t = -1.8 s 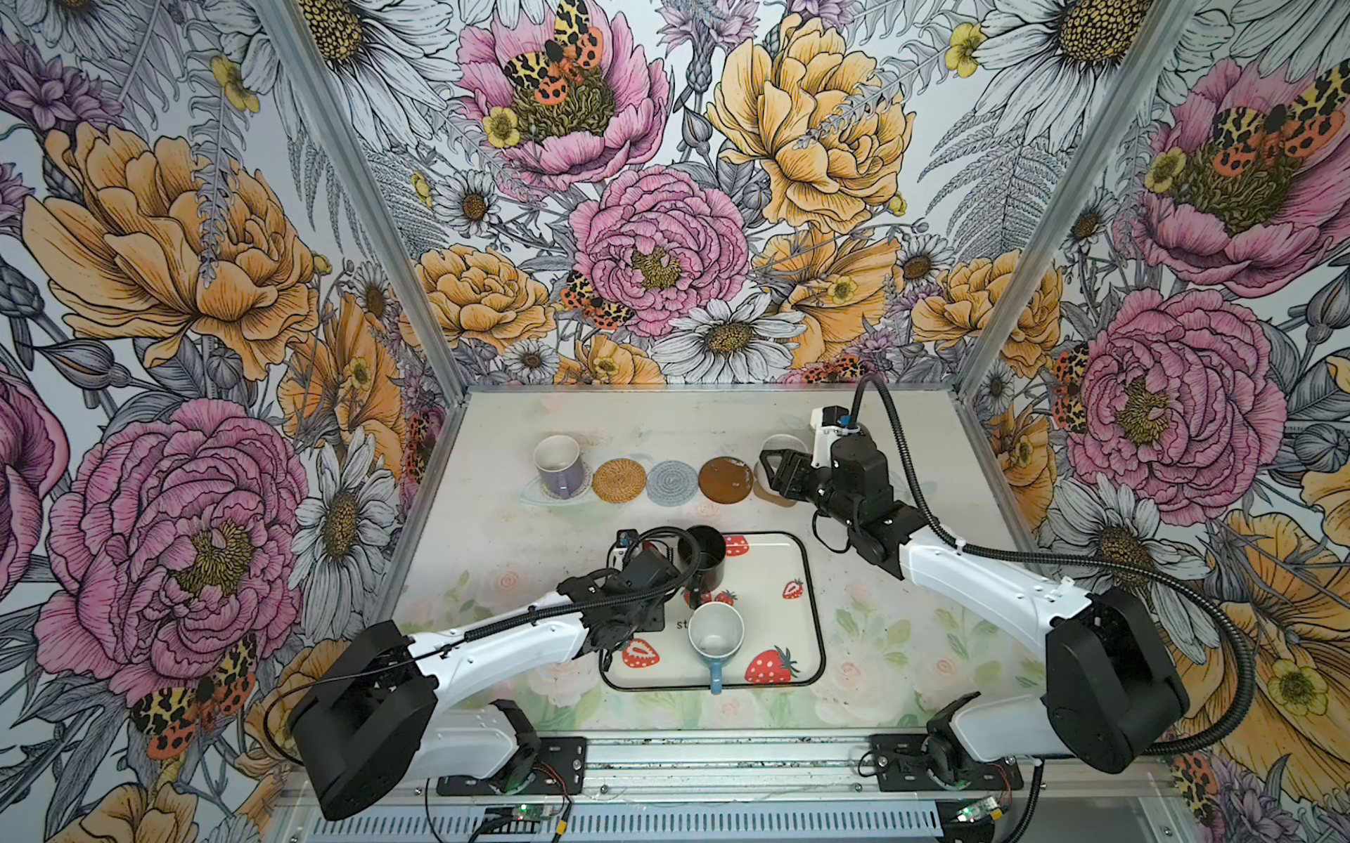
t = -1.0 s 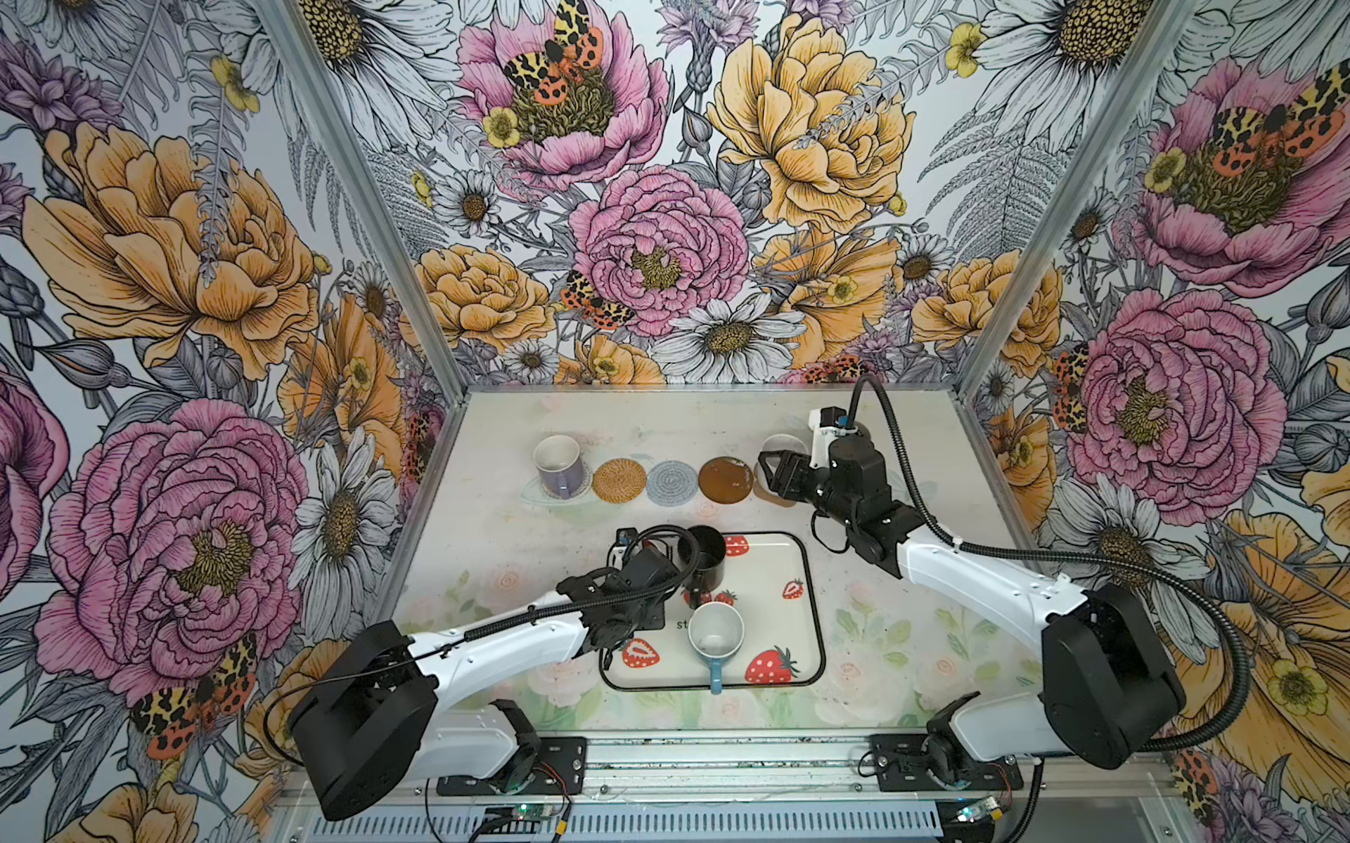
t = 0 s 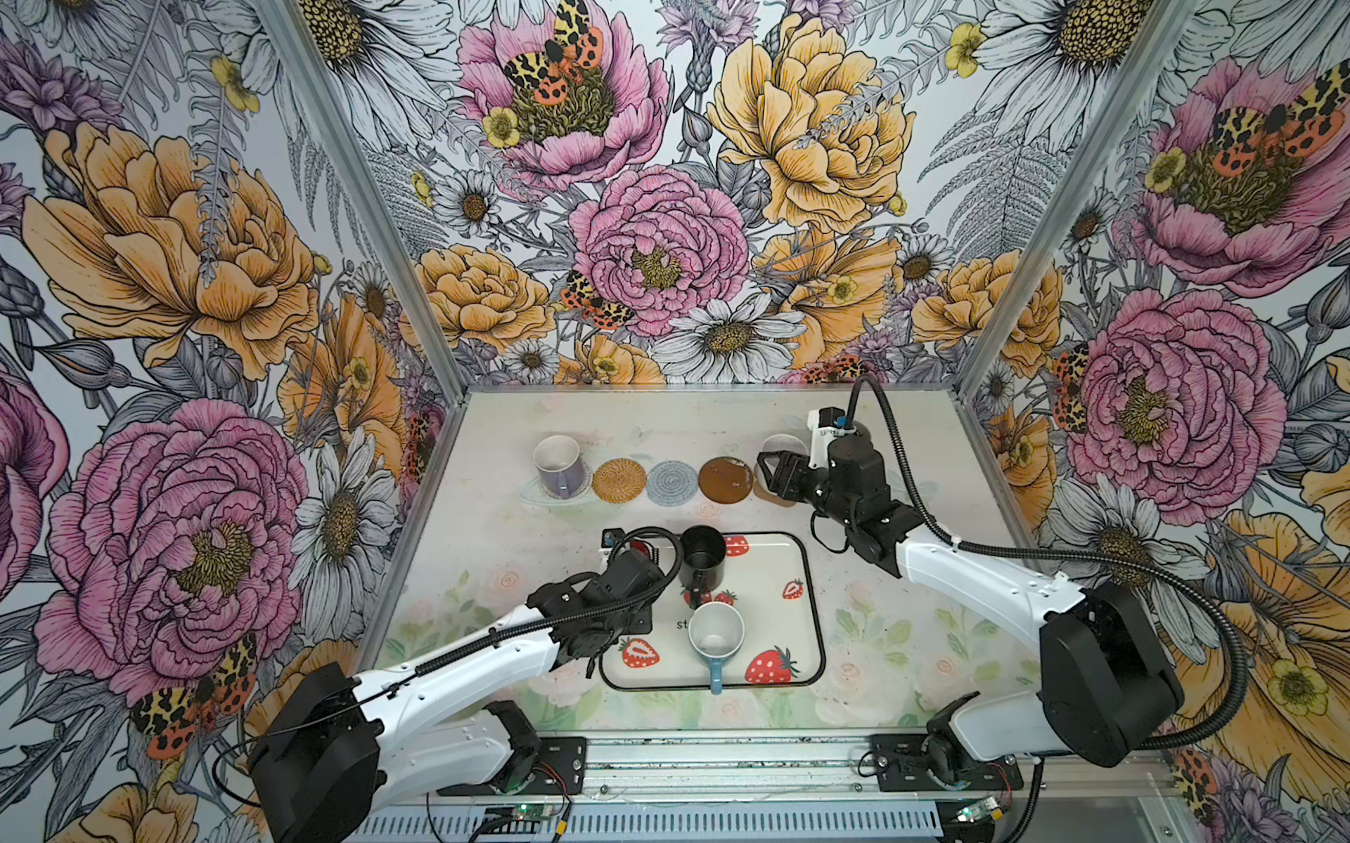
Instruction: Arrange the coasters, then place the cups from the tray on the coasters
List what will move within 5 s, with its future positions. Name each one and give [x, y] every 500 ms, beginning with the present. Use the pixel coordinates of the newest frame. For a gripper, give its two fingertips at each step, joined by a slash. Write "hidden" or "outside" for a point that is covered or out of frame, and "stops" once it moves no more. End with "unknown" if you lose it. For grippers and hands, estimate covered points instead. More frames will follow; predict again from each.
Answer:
white mug with red interior: [639, 558] [629, 527] [618, 495] hidden hidden hidden hidden hidden hidden hidden hidden
robot's left gripper: [626, 602]/[634, 601] [618, 569]/[626, 569] [607, 543]/[615, 542] [615, 499]/[623, 498] [617, 481]/[624, 480] [618, 485]/[624, 484] [619, 487]/[626, 485] [616, 489]/[623, 488] [617, 490]/[623, 488] [610, 488]/[634, 484] [608, 468]/[636, 463]

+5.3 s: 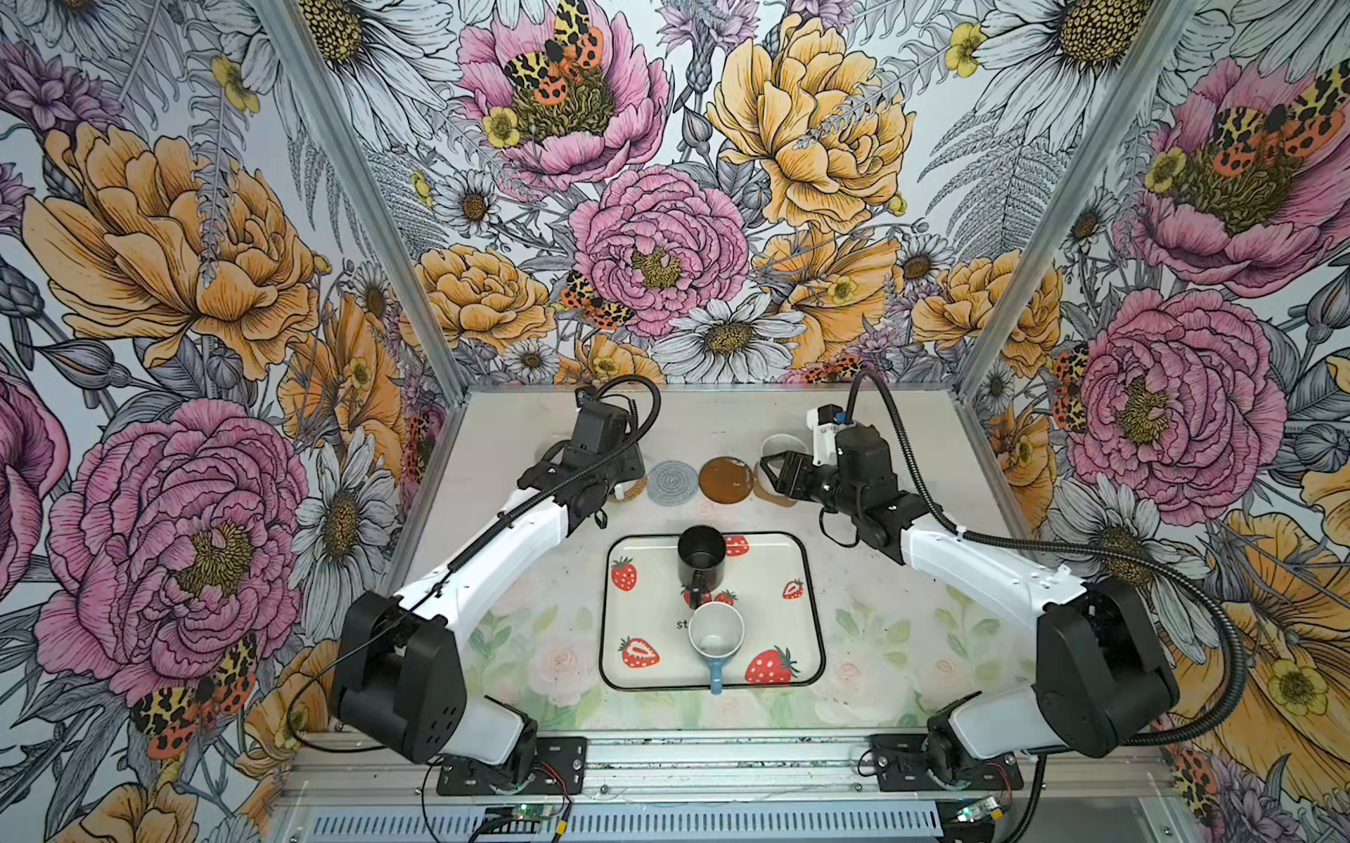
light blue mug with white interior: [715, 634] [715, 634] [715, 634] [715, 634] [715, 634] [715, 634] [715, 634] [715, 634] [719, 634] [734, 630] [766, 607]
robot's left gripper: [604, 454]/[634, 447] [602, 473]/[634, 465] [582, 483]/[617, 473] stops
robot's right gripper: [760, 462]/[782, 466] [749, 518]/[771, 511] [732, 646]/[755, 634] [720, 685]/[747, 671] [708, 687]/[743, 670] [706, 682]/[744, 667] [708, 678]/[743, 666] [715, 676]/[738, 668] [722, 674]/[730, 671] [737, 673]/[745, 670] [770, 648]/[778, 645]

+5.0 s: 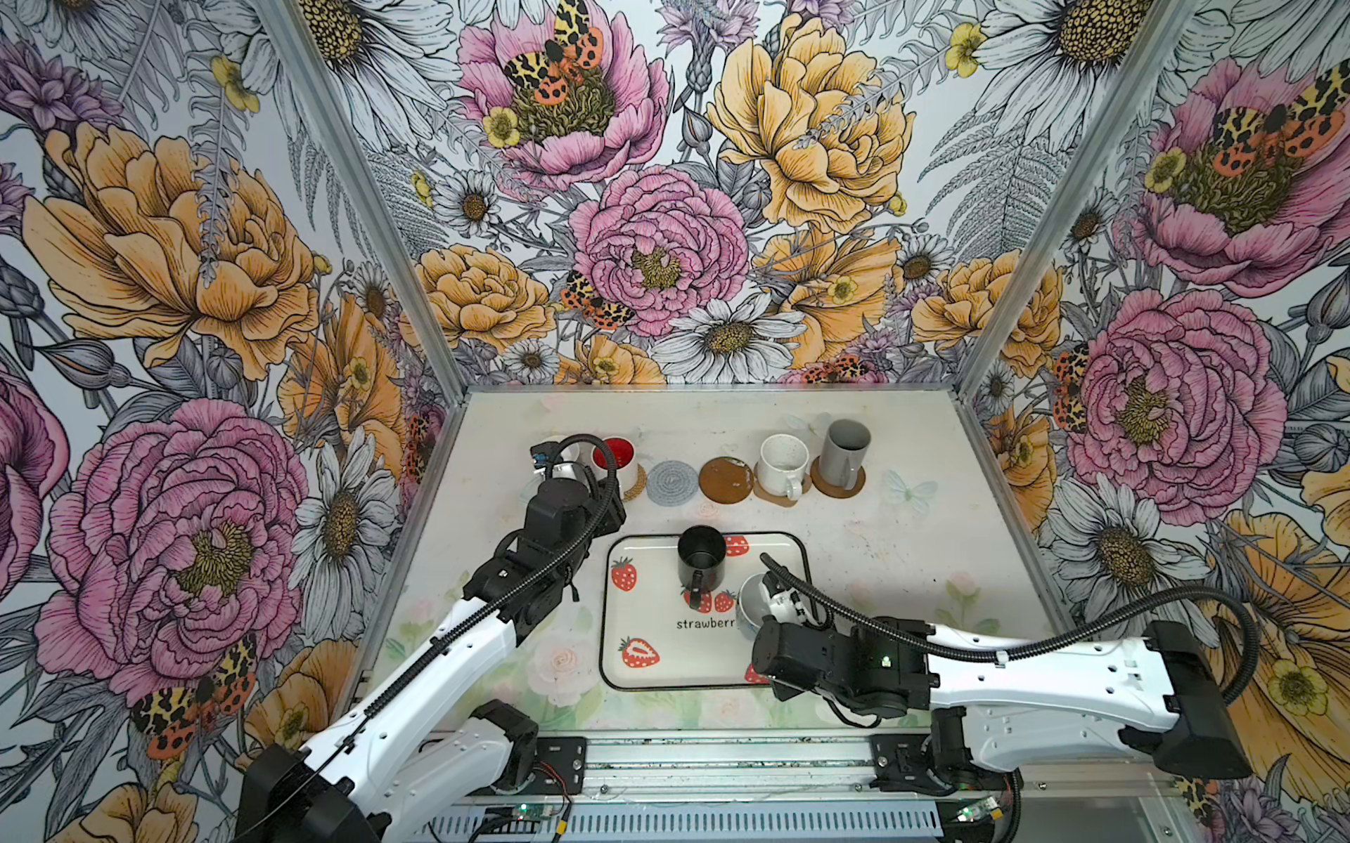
light blue mug with white interior: [766, 607] [773, 574] [774, 535] [765, 499] [750, 472] [739, 457] stops
robot's right gripper: [770, 648]/[778, 645] [784, 614]/[791, 611] [782, 577]/[790, 573] [774, 533]/[781, 530] [758, 506]/[765, 503] [744, 487]/[750, 485] stops

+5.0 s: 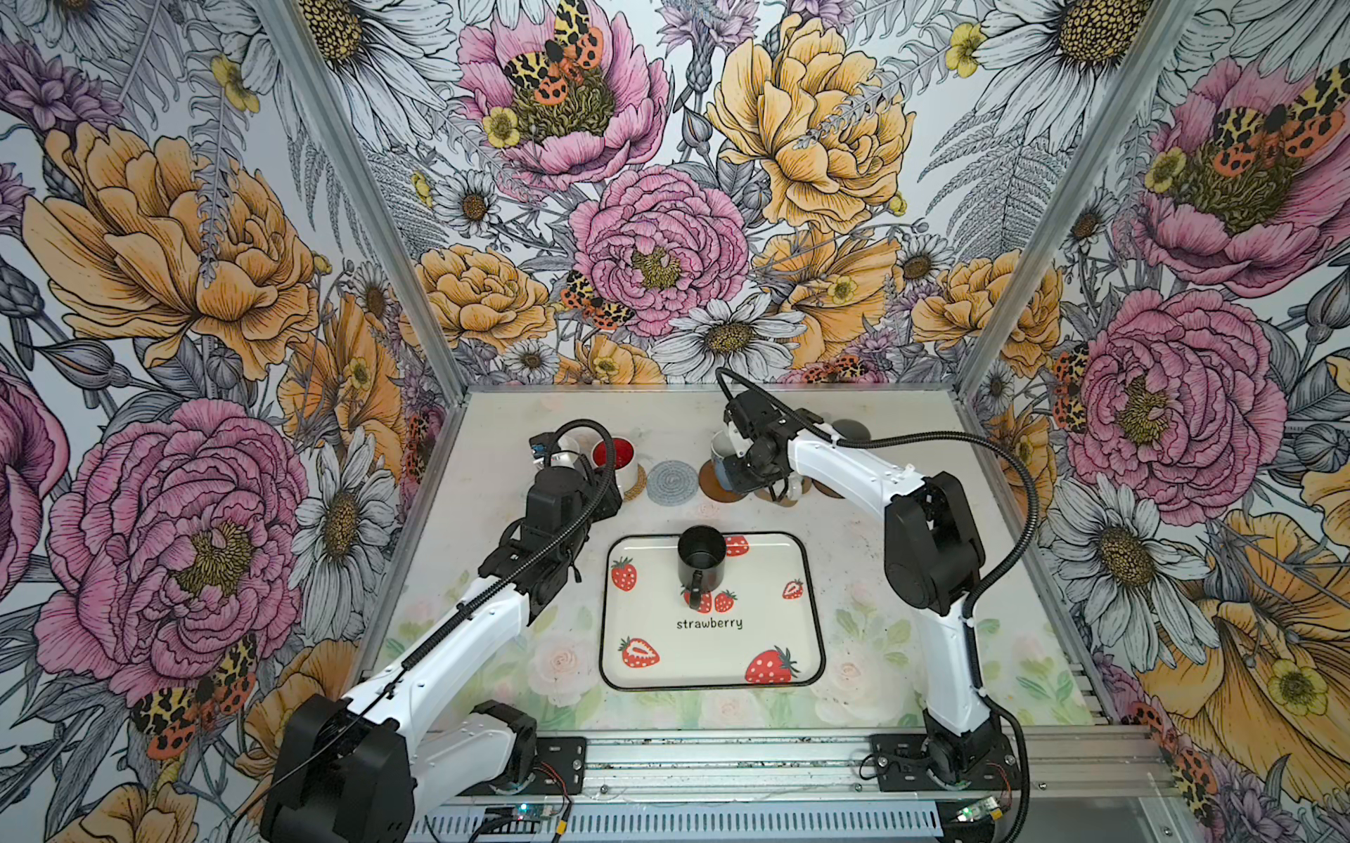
robot's left gripper: [582, 478]/[612, 467] [584, 478]/[614, 468] [585, 476]/[615, 466] [585, 476]/[615, 466] [582, 472]/[612, 462] [602, 472]/[633, 465] [657, 459]/[692, 461] [646, 476]/[685, 483] [655, 513]/[695, 525] [662, 561]/[702, 574] [668, 579]/[707, 593]
robot's right gripper: [738, 482]/[745, 480] [737, 482]/[743, 481] [735, 483]/[744, 480] [731, 487]/[749, 482] [734, 479]/[758, 472] [743, 414]/[771, 412] [762, 448]/[787, 449] [785, 446]/[812, 448] stops

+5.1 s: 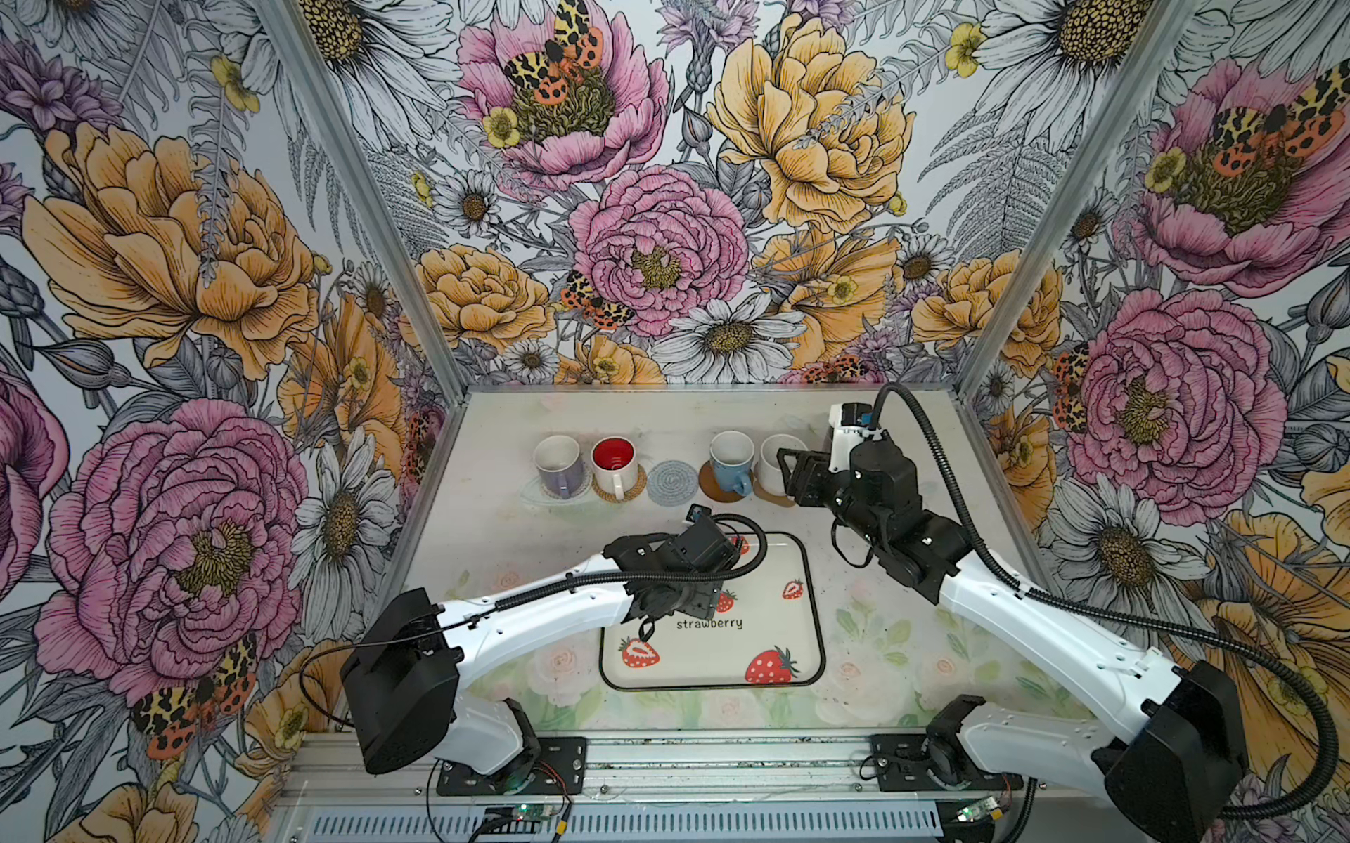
robot's left gripper: [670, 578]/[710, 592] [677, 581]/[715, 595] [684, 584]/[711, 592] [687, 586]/[709, 592] [694, 588]/[702, 590] [691, 591]/[699, 594] [686, 590]/[695, 593] [673, 571]/[681, 573] [665, 512]/[673, 513] [660, 482]/[668, 483] [665, 478]/[673, 479]

